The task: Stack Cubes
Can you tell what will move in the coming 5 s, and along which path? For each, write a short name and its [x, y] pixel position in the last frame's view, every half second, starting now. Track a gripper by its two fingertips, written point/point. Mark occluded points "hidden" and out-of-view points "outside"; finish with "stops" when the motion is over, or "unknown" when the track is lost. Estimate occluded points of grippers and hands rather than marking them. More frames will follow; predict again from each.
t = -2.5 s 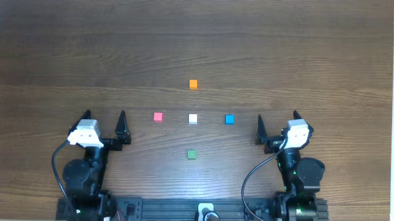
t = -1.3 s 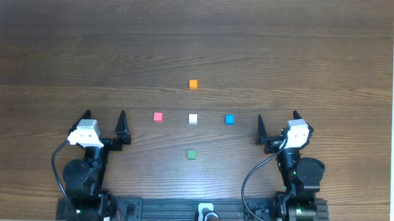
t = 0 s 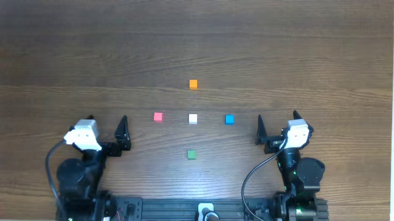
robot's left gripper: [94, 116]/[125, 117] [104, 93]/[135, 92] [142, 108]/[170, 109] [142, 116]/[170, 115] [147, 115]/[174, 115] [147, 118]/[170, 116] [150, 118]/[167, 117] [152, 119]/[165, 118] [157, 117]/[162, 117] [166, 116]/[172, 115] [188, 110]/[194, 109]

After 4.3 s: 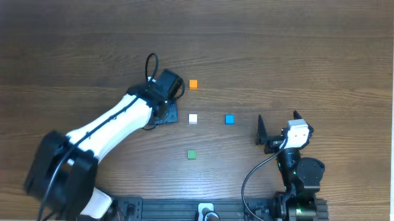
robot's left gripper: [161, 117]/[167, 116] [181, 110]/[187, 109] [191, 116]/[196, 115] stops

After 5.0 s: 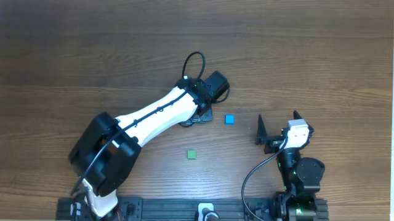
robot's left gripper: [191, 117]/[197, 116] [191, 117]/[197, 117] [187, 118]/[199, 117] [185, 101]/[205, 99] [184, 85]/[202, 82] [186, 87]/[204, 85] [191, 87]/[199, 87] [190, 87]/[195, 87] [199, 106]/[205, 105] [193, 114]/[199, 113] [192, 113]/[198, 112]

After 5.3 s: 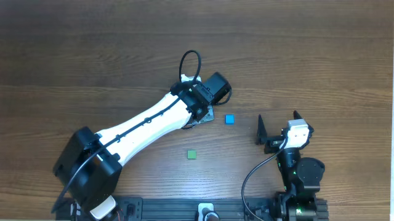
robot's left gripper: [192, 114]/[198, 113] [192, 116]/[198, 115] [192, 116]/[197, 115] [191, 117]/[197, 117] [187, 118]/[200, 116] [168, 101]/[197, 92] [86, 52]/[119, 35] [77, 91]/[113, 91] [81, 98]/[117, 101] [82, 104]/[117, 107] [90, 110]/[123, 113]

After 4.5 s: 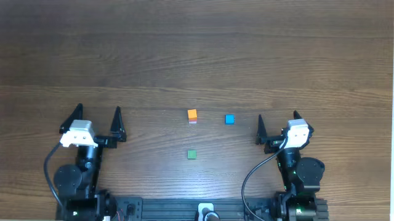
robot's left gripper: [82, 104]/[117, 107] [90, 110]/[123, 113] stops
robot's right gripper: [261, 116]/[293, 113] [261, 116]/[293, 113] [261, 116]/[293, 113] [261, 116]/[293, 113] [241, 115]/[269, 101] [213, 115]/[239, 105] [190, 148]/[220, 141] [182, 165]/[211, 162] [183, 164]/[210, 164] [183, 158]/[207, 158] [184, 156]/[204, 157]

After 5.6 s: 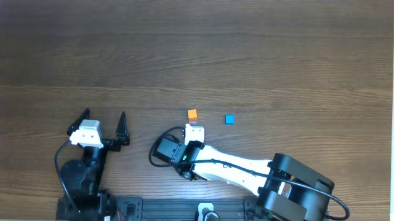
robot's right gripper: [184, 158]/[201, 158] [186, 157]/[198, 157] [189, 157]/[195, 157] [191, 157]/[195, 157] [193, 119]/[197, 119] [191, 117]/[195, 117] [190, 116]/[194, 116] [190, 115]/[194, 115] [191, 115]/[195, 114] [191, 115]/[195, 114] [182, 116]/[202, 115]

